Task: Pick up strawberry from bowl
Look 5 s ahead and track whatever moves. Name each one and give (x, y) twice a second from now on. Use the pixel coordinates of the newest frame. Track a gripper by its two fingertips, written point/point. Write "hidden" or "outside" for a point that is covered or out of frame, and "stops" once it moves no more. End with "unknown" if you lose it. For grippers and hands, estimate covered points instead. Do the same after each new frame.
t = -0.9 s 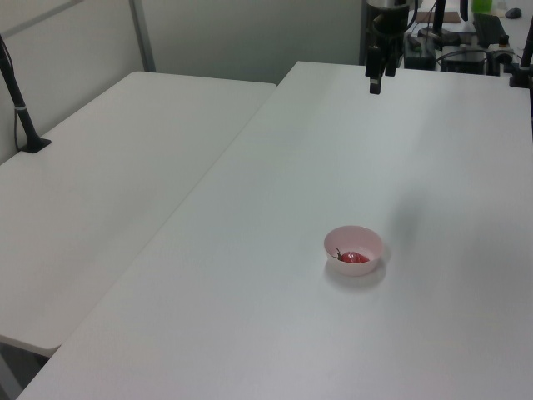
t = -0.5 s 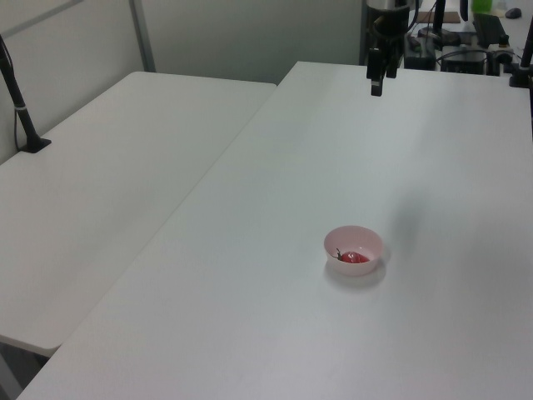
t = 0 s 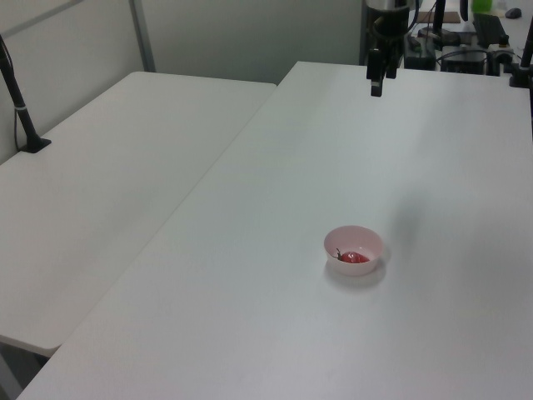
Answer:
red strawberry: (352, 259) (352, 259) (352, 259) (352, 259) (354, 258) (354, 258) (345, 232) (367, 148) (403, 123) (423, 166) (429, 183)
gripper: (390, 80)/(376, 97) (380, 117)/(374, 138) (359, 186)/(356, 209) (352, 232)/(350, 252) (353, 248)/(351, 268) (351, 257)/(350, 270) (340, 235)/(339, 247) (362, 148)/(360, 157) (399, 123)/(399, 130) (419, 169)/(421, 178) (425, 177)/(429, 191)

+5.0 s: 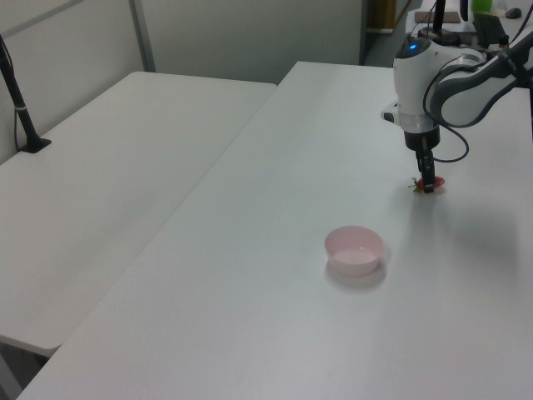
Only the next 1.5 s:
gripper: (426, 177)/(429, 191) (412, 126)/(409, 149) (406, 66)/(398, 83) unknown

